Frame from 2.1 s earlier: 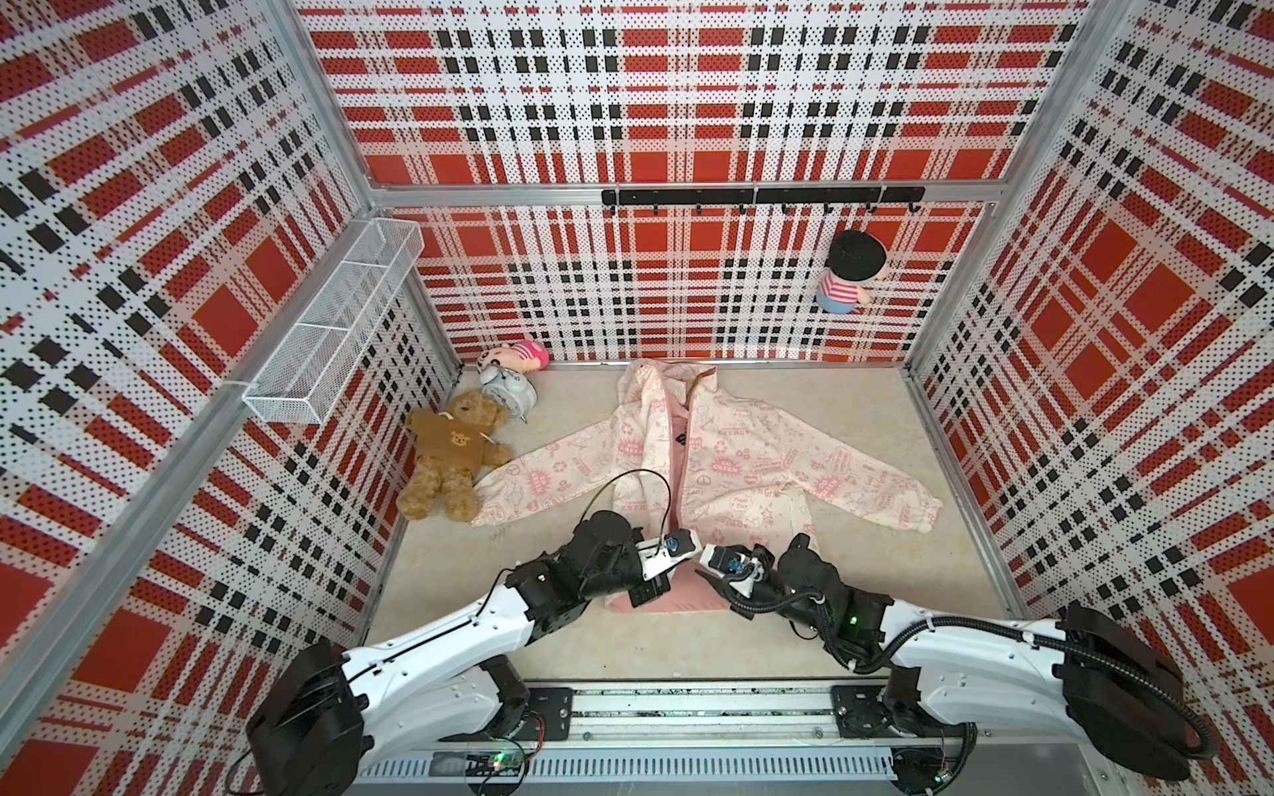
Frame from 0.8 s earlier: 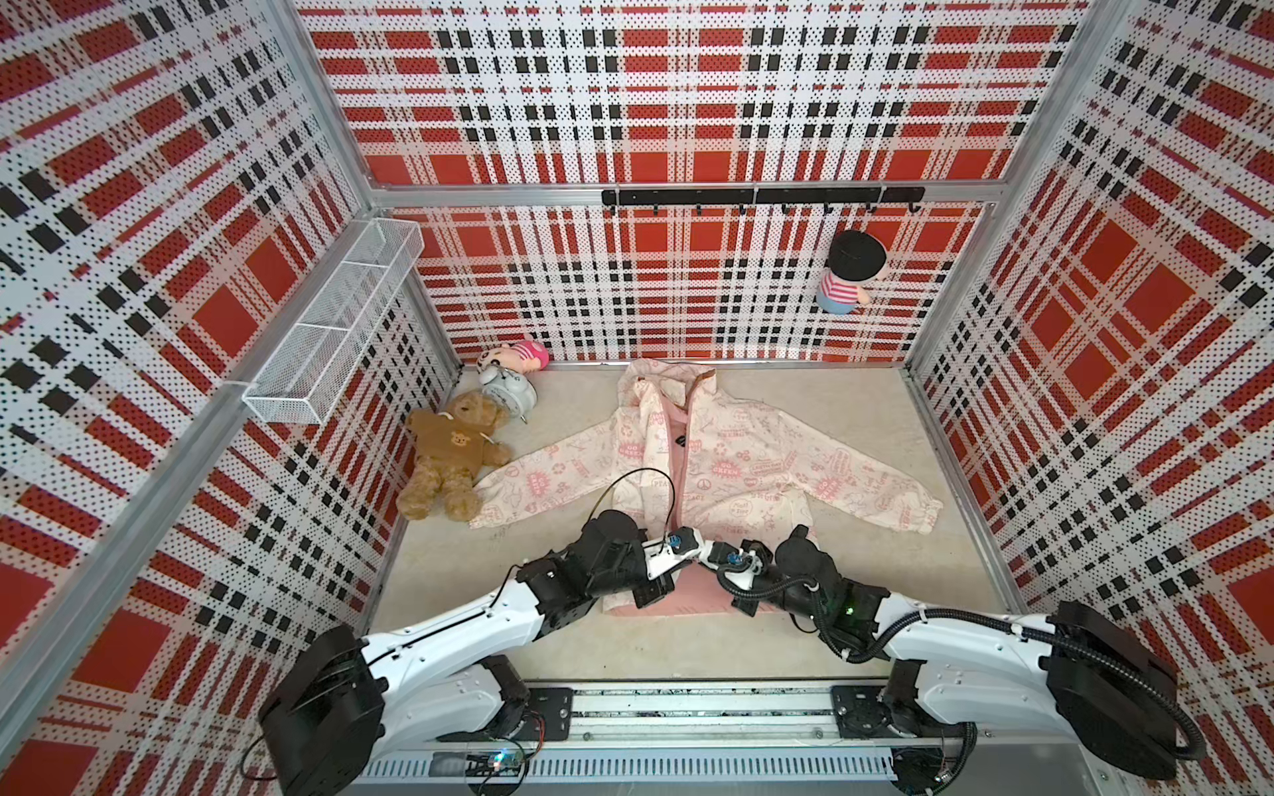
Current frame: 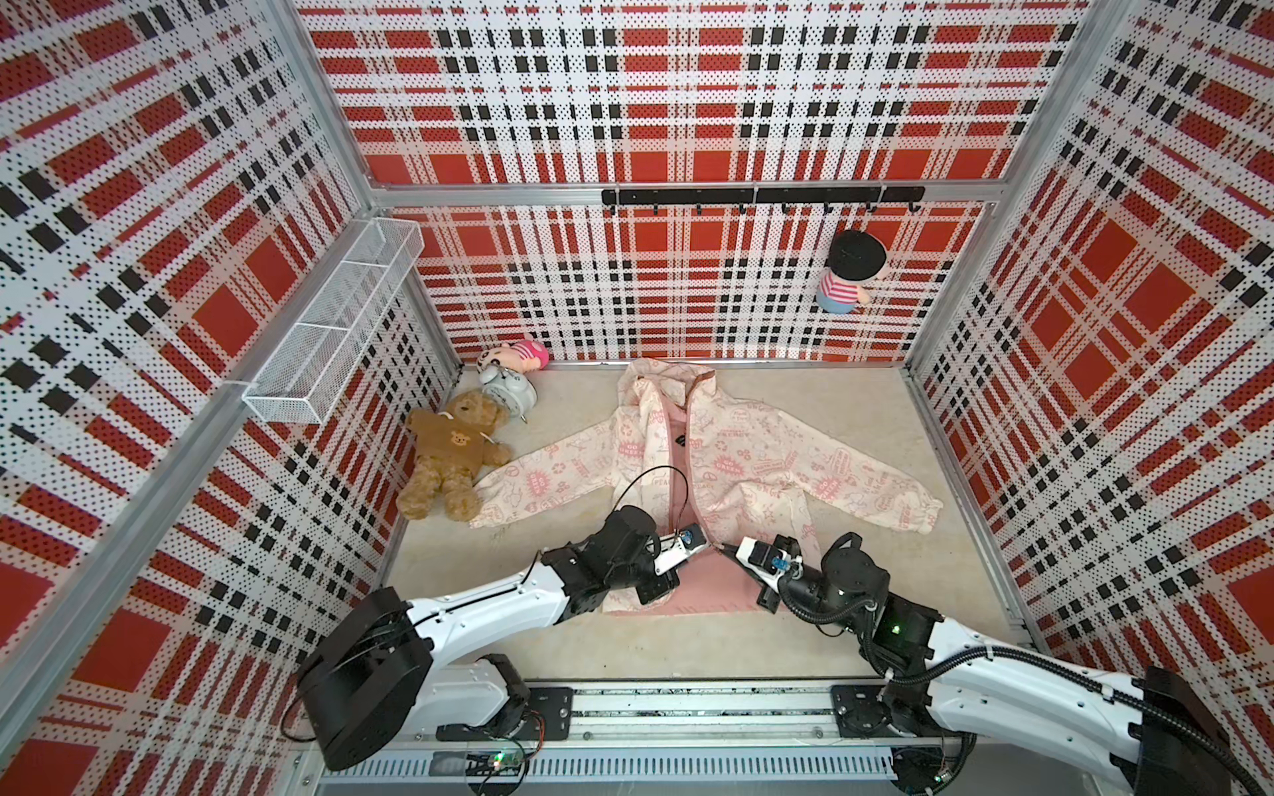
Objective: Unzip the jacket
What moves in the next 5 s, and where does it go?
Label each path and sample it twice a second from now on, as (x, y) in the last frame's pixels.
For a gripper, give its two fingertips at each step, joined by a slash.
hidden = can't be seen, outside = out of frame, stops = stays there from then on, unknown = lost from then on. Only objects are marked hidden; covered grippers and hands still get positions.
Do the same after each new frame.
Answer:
pink printed hooded jacket: (705, 486) (706, 490) (707, 494) (707, 494) (707, 494) (707, 529) (707, 531) (717, 527) (737, 518) stops
robot's left gripper: (683, 561)/(684, 563) (650, 506)/(686, 555) (568, 448)/(625, 455) (594, 513)/(640, 502) (625, 525)/(638, 520) (617, 558)/(621, 556) (551, 480)/(590, 461) (568, 483)/(594, 472) (561, 487)/(565, 484) (532, 452)/(561, 437) (571, 442)/(604, 430)
robot's right gripper: (721, 551)/(722, 549) (716, 571)/(720, 564) (754, 484)/(781, 475) (767, 509)/(803, 514) (792, 530)/(805, 533) (817, 549)/(841, 558) (762, 434)/(805, 438) (766, 439)/(802, 437) (816, 439)/(822, 438) (798, 417)/(833, 417) (700, 383)/(731, 381)

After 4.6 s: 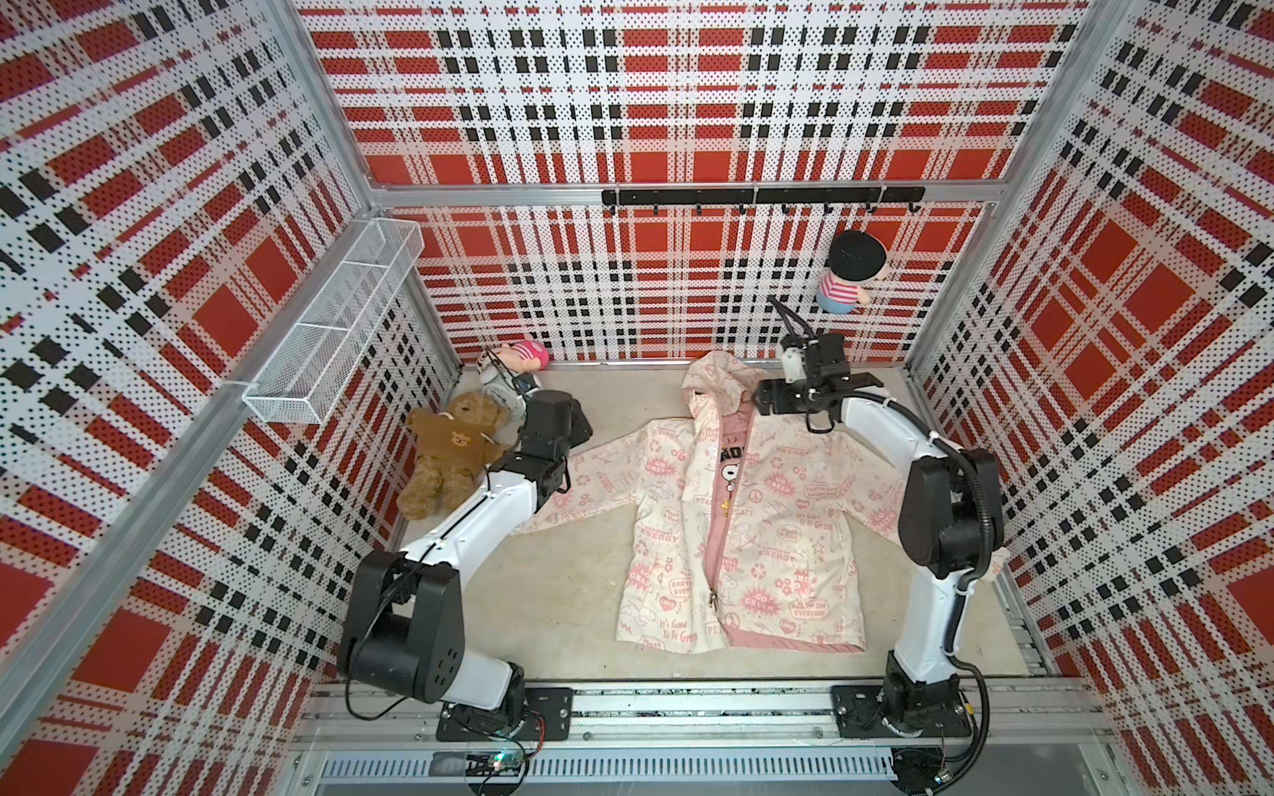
robot's left gripper: (544, 426)/(576, 411) (573, 451)/(601, 440) (561, 477)/(571, 470) (535, 483)/(536, 482) (503, 479)/(510, 473) (520, 449)/(546, 431) (558, 477)/(589, 460) (551, 474)/(592, 452) (503, 476)/(538, 447) (490, 482)/(529, 451) (512, 486)/(554, 460)
robot's right gripper: (753, 398)/(788, 397) (700, 386)/(728, 383) (701, 407)/(719, 405) (726, 393)/(727, 393) (707, 420)/(716, 420) (751, 416)/(760, 415) (770, 404)/(791, 406) (707, 454)/(733, 448) (649, 528)/(668, 520) (616, 561)/(639, 552) (671, 528)/(703, 525)

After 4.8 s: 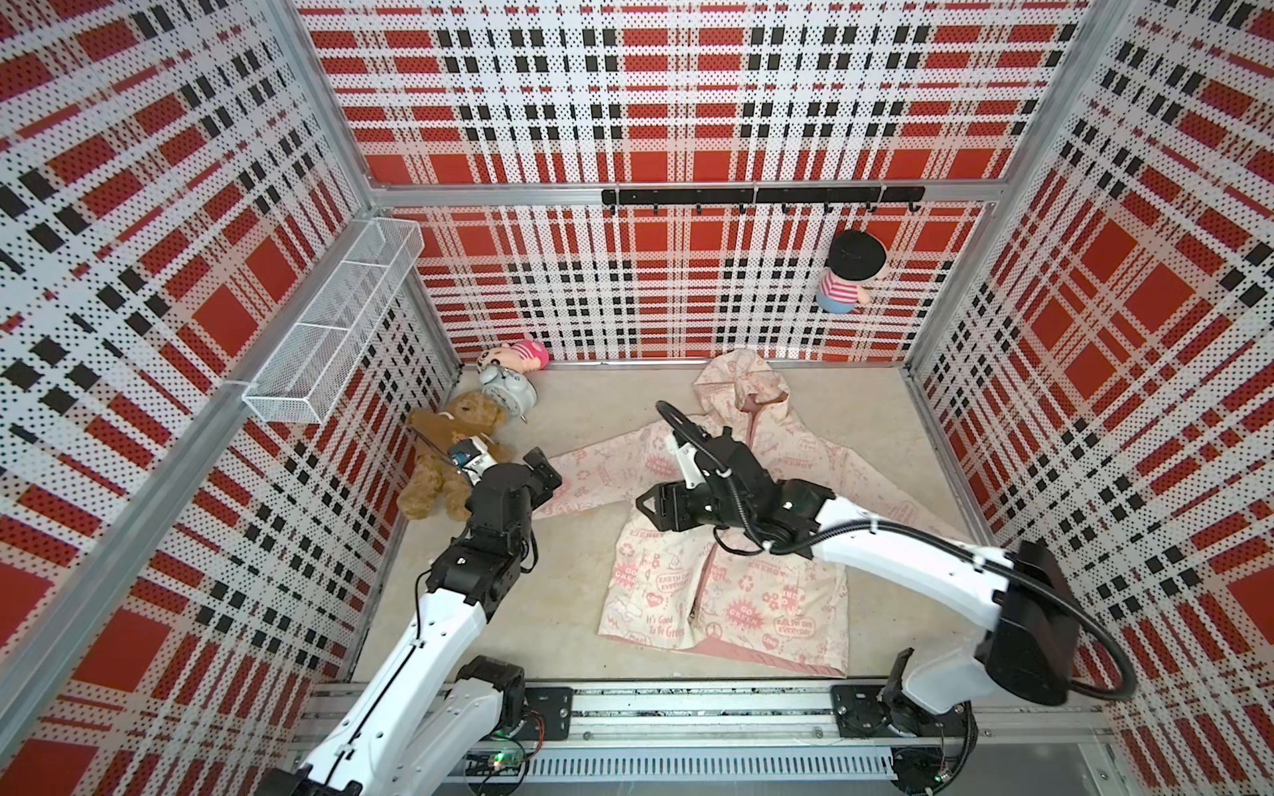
robot's left gripper: (497, 482)/(538, 452) (531, 497)/(574, 475) (531, 502)/(574, 481) (531, 506)/(575, 486) (532, 506)/(577, 487) (576, 511)/(615, 503) (640, 564)/(678, 564) (652, 591)/(686, 589) (665, 596)/(688, 594) (672, 582)/(700, 579) (678, 593)/(700, 592)
robot's right gripper: (638, 504)/(667, 498) (681, 582)/(717, 579) (672, 575)/(676, 574) (674, 586)/(688, 581) (701, 544)/(740, 545) (715, 454)/(747, 460) (736, 432)/(762, 438) (728, 447)/(747, 453) (724, 444)/(740, 449) stops

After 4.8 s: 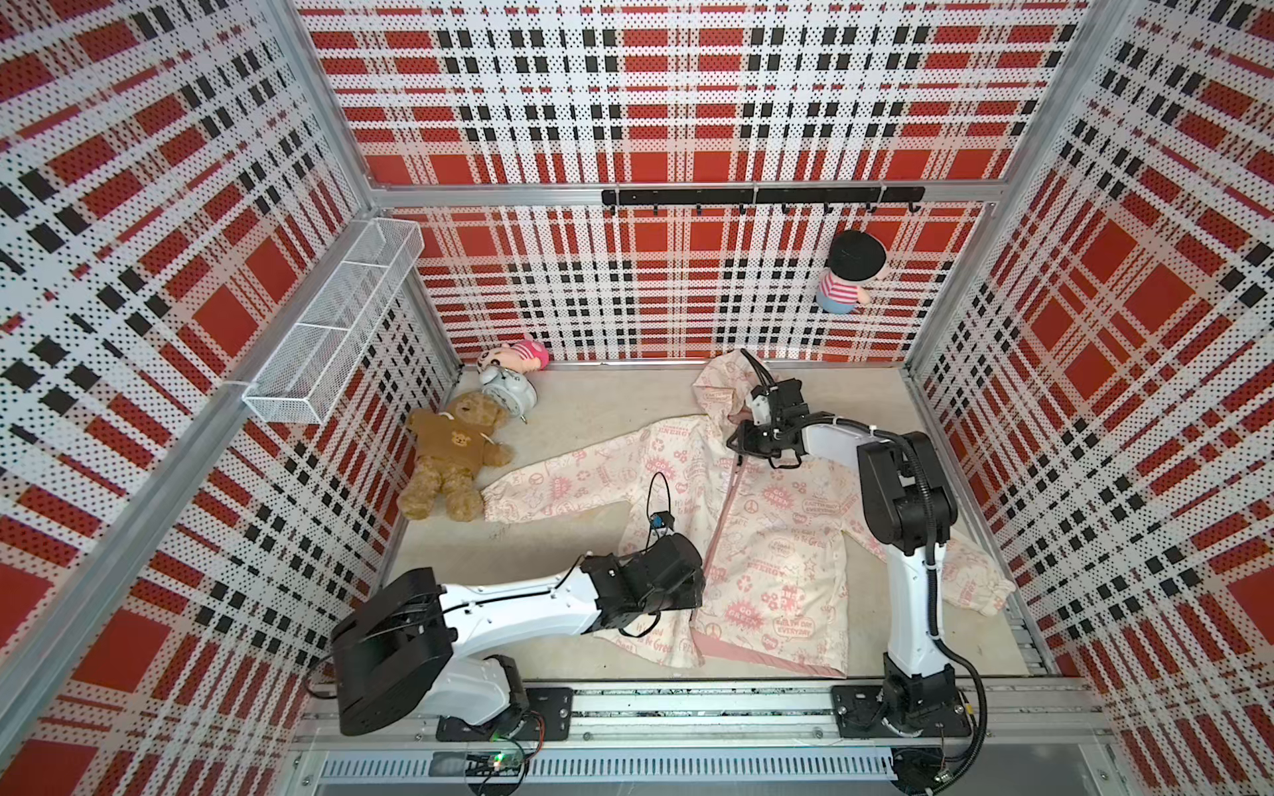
robot's left gripper: (679, 584)/(703, 582) (683, 589)/(688, 589) (685, 588)/(693, 587) (675, 572)/(700, 575) (672, 567)/(685, 569) (706, 596)/(708, 597) (715, 617)/(717, 618) (655, 503)/(688, 503) (638, 429)/(652, 425) (593, 461)/(595, 461) (562, 483)/(567, 481)
robot's right gripper: (729, 443)/(739, 445) (735, 446)/(737, 446) (748, 431)/(750, 431) (755, 432)/(765, 431) (760, 458)/(788, 459) (760, 493)/(775, 494) (762, 521)/(782, 523) (824, 474)/(850, 486) (755, 422)/(776, 428) (733, 451)/(750, 454) (731, 464)/(755, 466)

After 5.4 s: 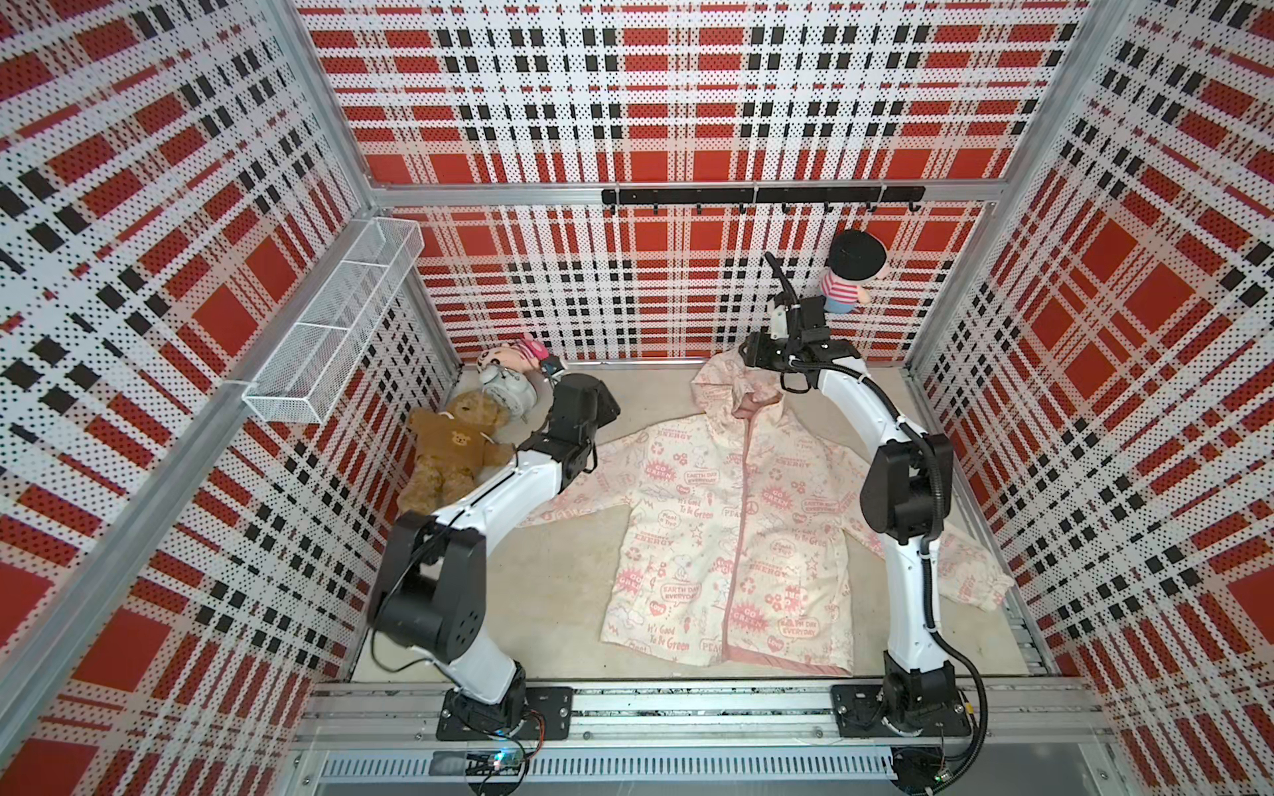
robot's left gripper: (578, 404)/(606, 389) (664, 395)/(687, 387) (659, 412)/(673, 405) (675, 388)/(697, 380) (713, 356)/(739, 359) (724, 391)/(736, 390) (701, 401)/(709, 399) (717, 345)/(751, 342) (717, 382)/(741, 381) (727, 394)/(742, 394) (720, 404)/(721, 404)
robot's right gripper: (740, 351)/(761, 355) (742, 394)/(757, 398) (762, 405)/(769, 408) (743, 389)/(763, 395) (786, 371)/(808, 376) (783, 394)/(795, 398) (779, 412)/(792, 417) (781, 424)/(800, 430) stops

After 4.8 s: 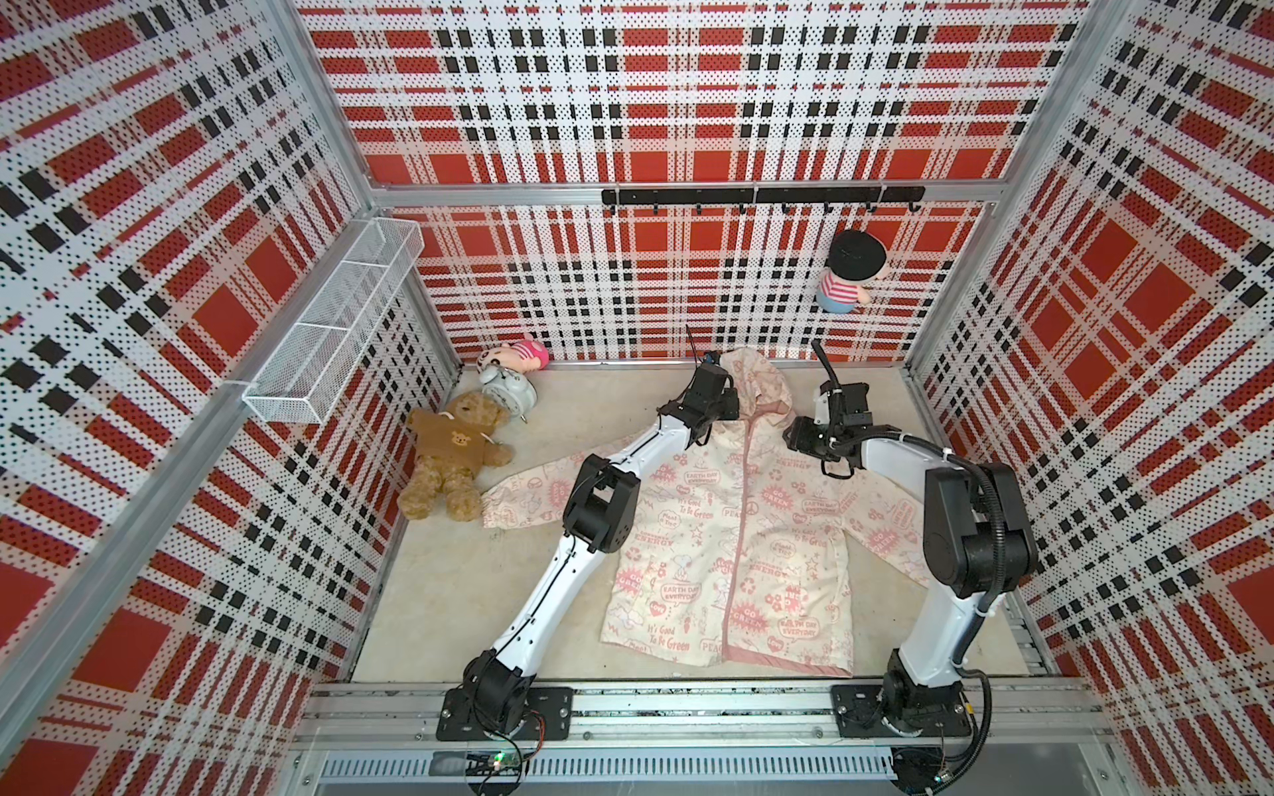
robot's left gripper: (730, 397)/(733, 397) (689, 394)/(690, 394) (688, 371)/(709, 364) (716, 375)/(733, 369) (714, 396)/(731, 390) (702, 407)/(715, 402) (691, 377)/(704, 373) (711, 368)/(731, 365) (697, 388)/(717, 385) stops
robot's right gripper: (785, 434)/(804, 441) (791, 428)/(808, 435) (782, 412)/(803, 420) (765, 395)/(773, 402) (791, 399)/(801, 407) (798, 406)/(808, 413) (783, 407)/(793, 416) (800, 400)/(813, 407) (793, 436)/(804, 444) (768, 409)/(777, 416) (748, 409)/(756, 416)

